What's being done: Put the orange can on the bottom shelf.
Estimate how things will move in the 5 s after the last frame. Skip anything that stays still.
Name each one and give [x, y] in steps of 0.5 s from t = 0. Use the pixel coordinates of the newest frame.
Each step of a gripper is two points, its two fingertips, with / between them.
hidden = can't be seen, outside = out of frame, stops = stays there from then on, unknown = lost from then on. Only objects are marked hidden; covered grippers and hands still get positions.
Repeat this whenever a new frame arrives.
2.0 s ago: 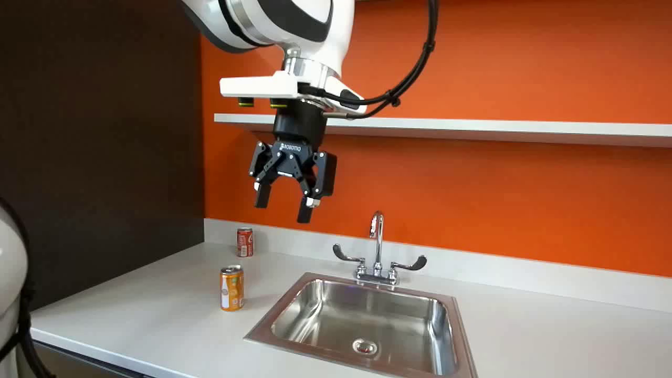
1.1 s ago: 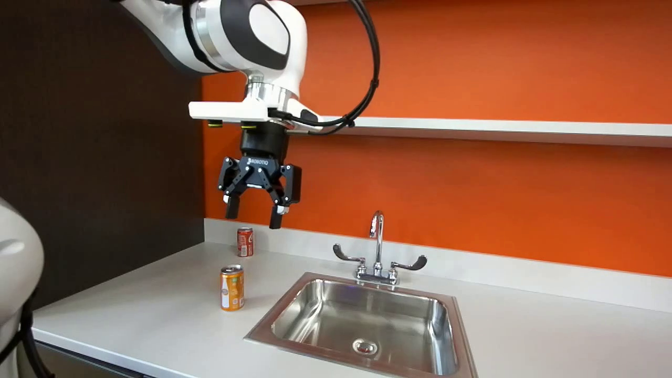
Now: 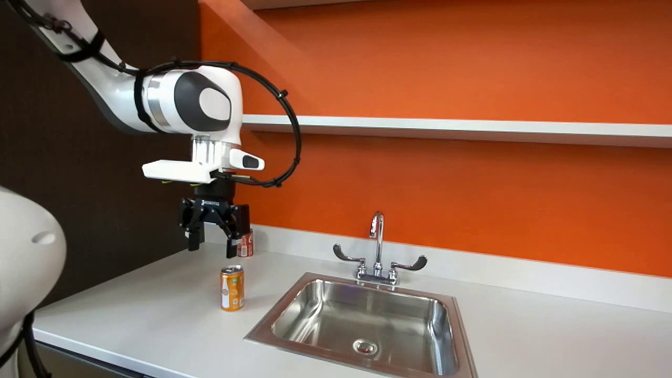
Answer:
gripper: [232, 257]/[195, 251] [225, 285]/[189, 279] [220, 302]/[185, 294] [224, 302]/[192, 292] [231, 297]/[201, 286] [234, 293]/[205, 283] [237, 286]/[209, 275] [240, 284]/[212, 273] [244, 283]/[216, 272] [241, 286]/[222, 278] [246, 286]/[228, 278]

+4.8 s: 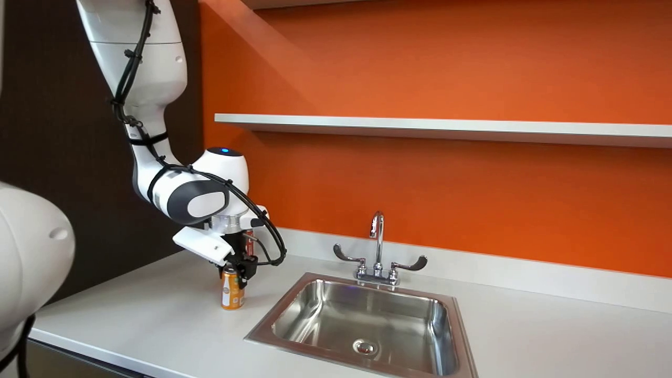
orange can: [233, 287] [238, 275] [243, 264] [242, 207] [241, 143] [240, 79] [254, 64] [273, 76] [284, 90] [291, 97] [295, 99]
gripper: [242, 285]/[224, 278] [254, 281]/[235, 274] [256, 264]/[236, 259] [247, 222]/[226, 218] [245, 148]/[224, 143] [251, 75]/[230, 71] [264, 59]/[245, 55] [284, 72]/[268, 70] [292, 89]/[277, 87] [299, 95]/[284, 93] [304, 96]/[289, 95]

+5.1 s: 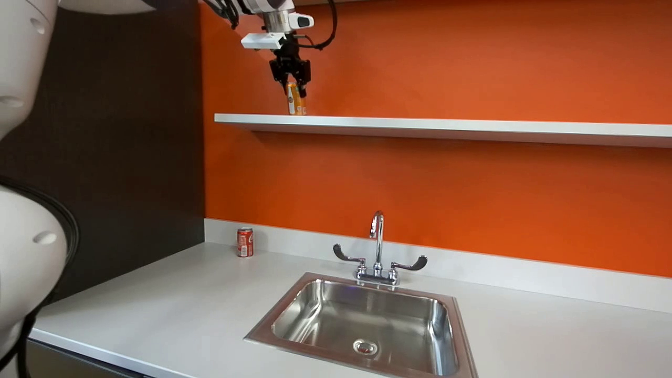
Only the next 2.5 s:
gripper: [304, 96]/[289, 95] [307, 94]/[287, 92] [305, 88]/[284, 87] [295, 82]/[271, 82] [278, 92]/[246, 97] [263, 129]/[223, 134]

